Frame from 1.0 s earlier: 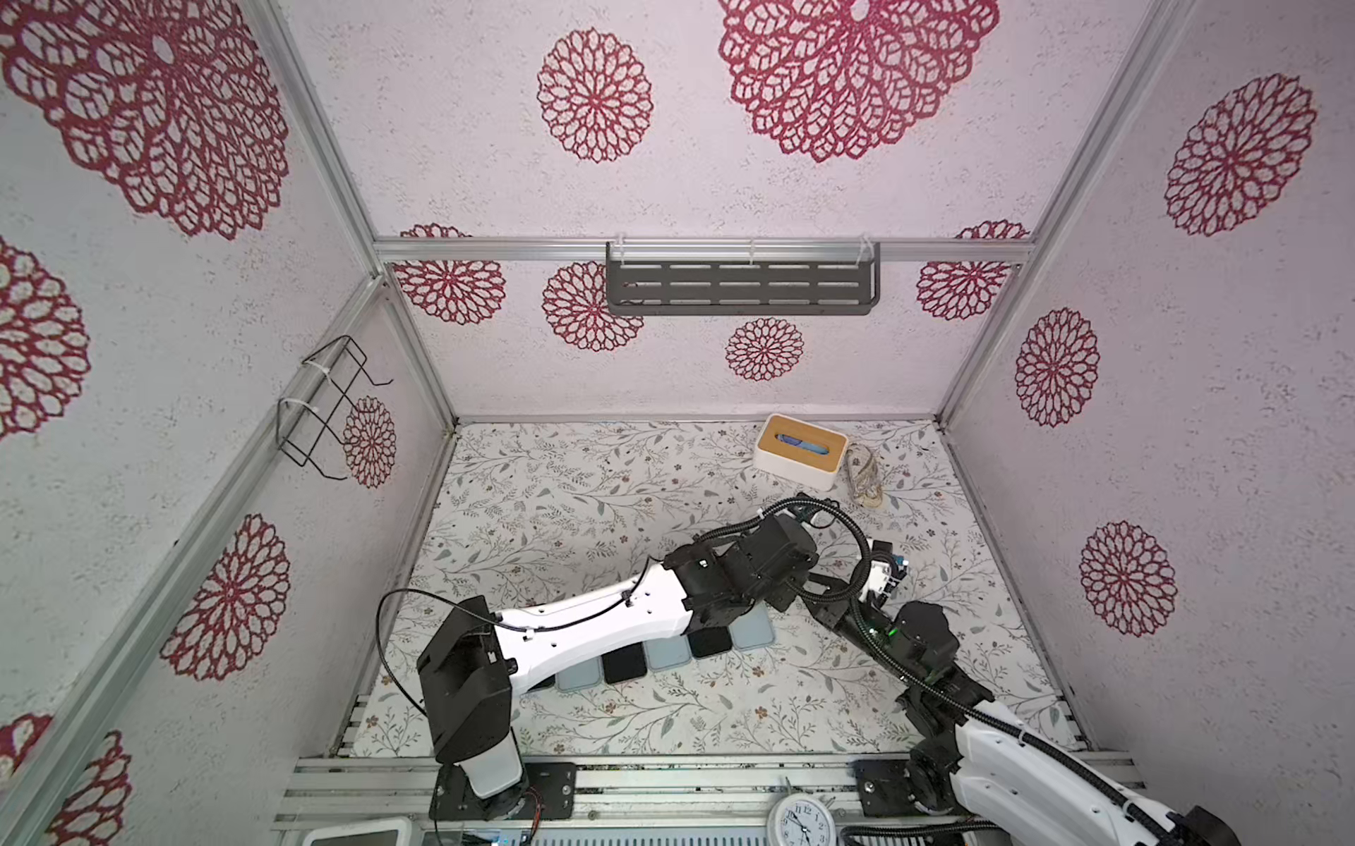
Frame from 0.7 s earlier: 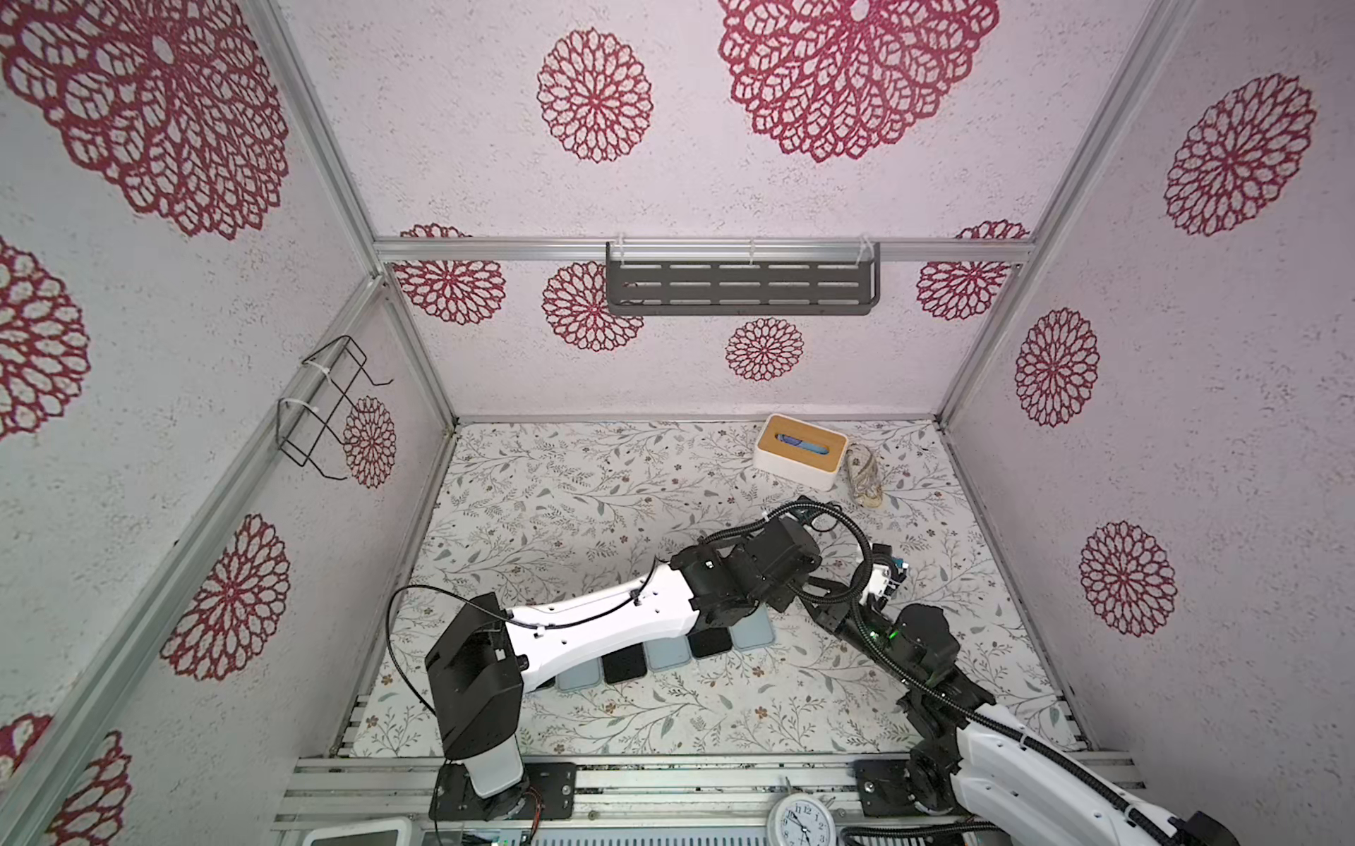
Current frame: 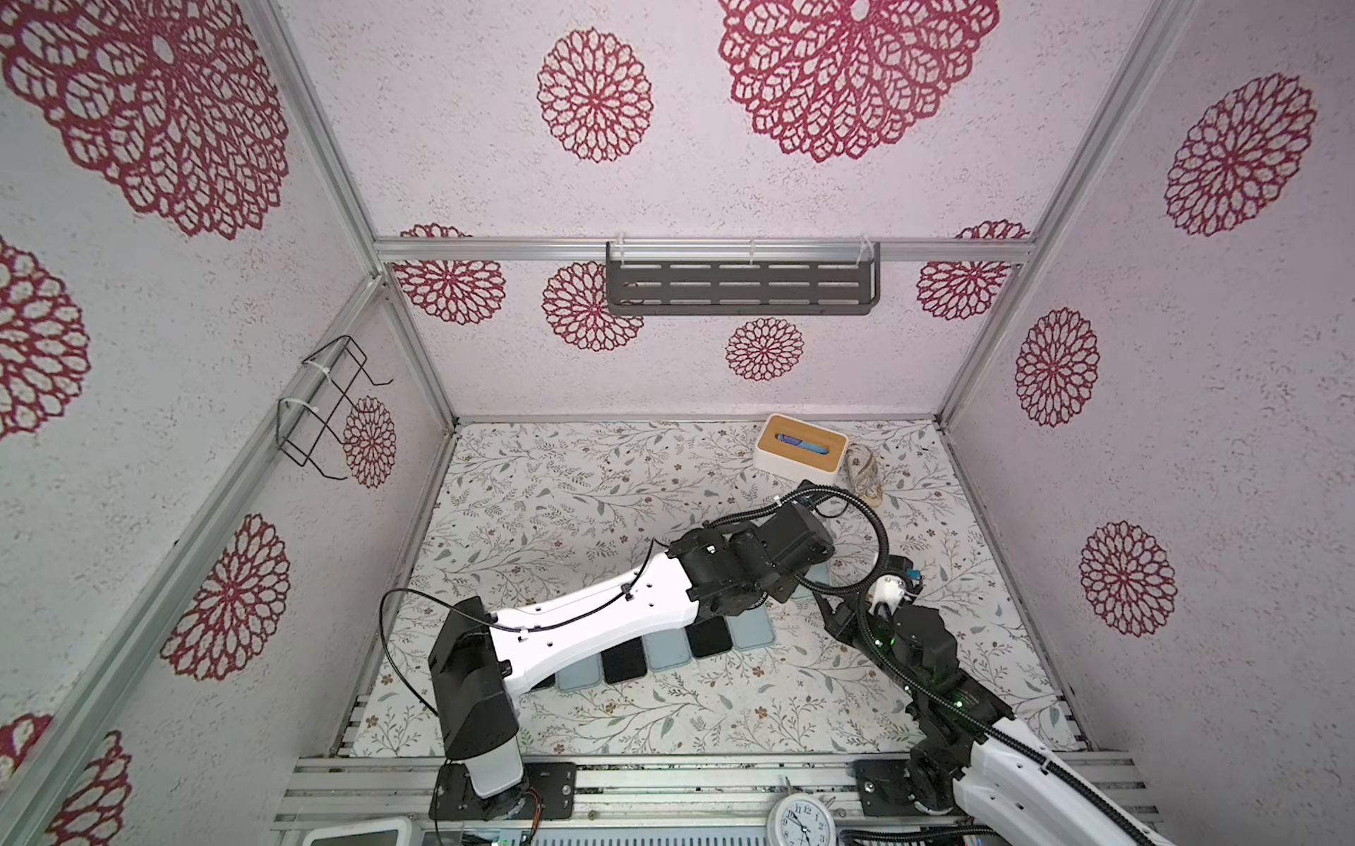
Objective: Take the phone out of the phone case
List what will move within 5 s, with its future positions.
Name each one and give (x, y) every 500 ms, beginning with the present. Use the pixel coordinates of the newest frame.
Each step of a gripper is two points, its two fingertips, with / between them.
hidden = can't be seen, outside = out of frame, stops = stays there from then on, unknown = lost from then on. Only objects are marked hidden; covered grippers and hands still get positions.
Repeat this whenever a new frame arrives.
black phone: hidden (845, 539) (868, 556) (872, 569) (877, 571) (850, 580) (824, 589) (798, 599) stops
light blue phone case: (807, 533) (885, 525) (917, 533) (923, 535) (925, 535) (893, 548) (862, 562) (830, 575) (829, 570) (834, 573) (841, 582)
robot's left gripper: (775, 544)/(781, 548) (778, 563)/(783, 567) (791, 573)/(795, 577) (792, 582)/(798, 589) (800, 585)/(810, 596) (737, 571)/(773, 595) (639, 535)/(701, 548) (604, 531)/(667, 539) (598, 538)/(662, 546) stops
robot's right gripper: (814, 587)/(817, 589) (876, 568)/(881, 570) (904, 576)/(909, 578) (910, 578)/(915, 580) (912, 579)/(917, 581) (895, 595)/(900, 596) (856, 615)/(862, 616) (834, 609)/(839, 609) (829, 604)/(834, 604) (831, 618)/(859, 622) (847, 573)/(885, 579)

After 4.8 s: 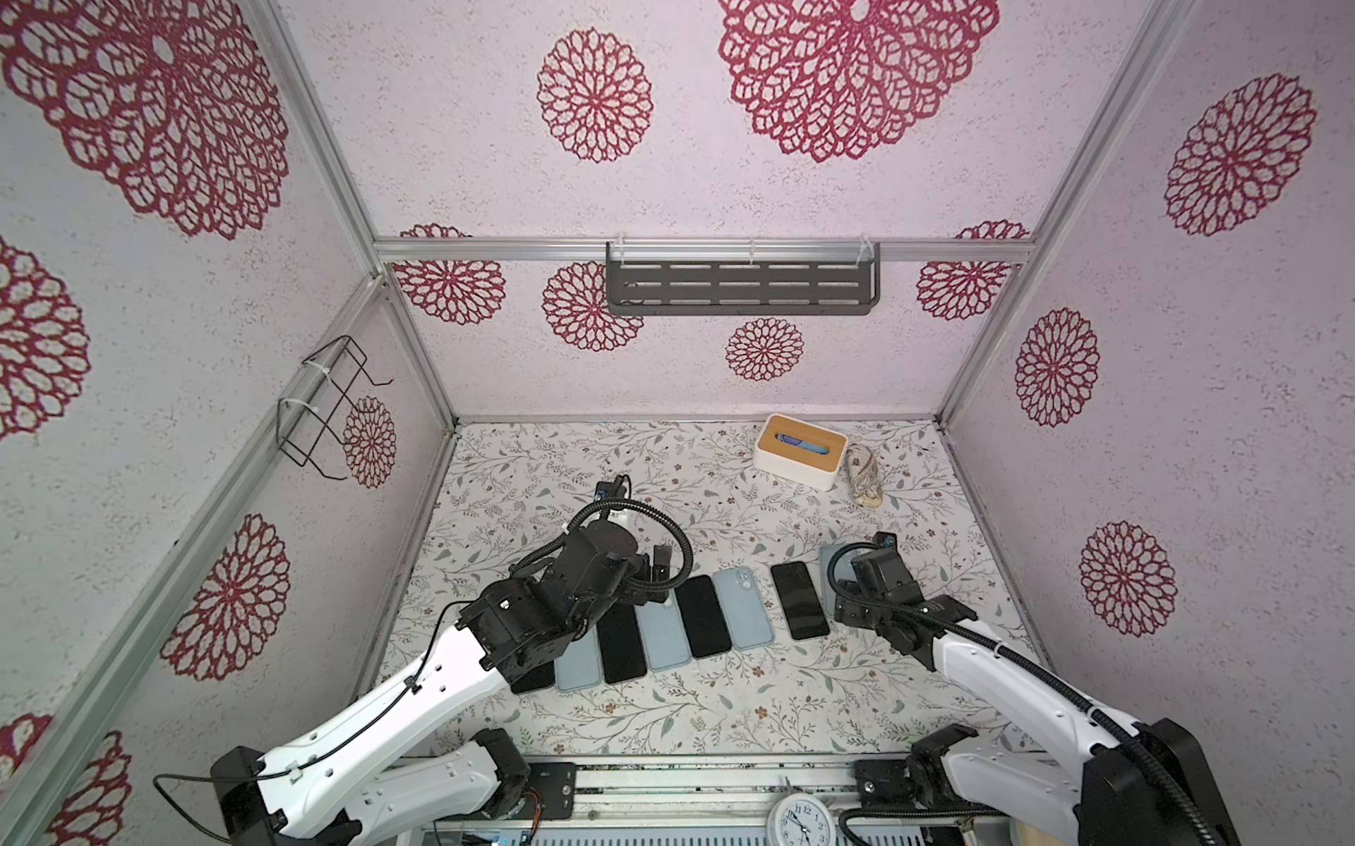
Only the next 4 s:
robot's left gripper: (606, 543)/(669, 552) (603, 552)/(665, 560) (593, 556)/(654, 561) (585, 557)/(647, 561) (578, 560)/(640, 562) (490, 554)/(554, 538) (451, 567)/(506, 547) (474, 521)/(528, 513) (466, 519)/(519, 508)
robot's right gripper: (842, 596)/(886, 603) (837, 574)/(852, 575) (829, 583)/(841, 583) (811, 588)/(823, 588) (802, 592)/(817, 592) (826, 529)/(881, 530) (863, 530)/(919, 534) (879, 534)/(934, 543) (884, 532)/(939, 544)

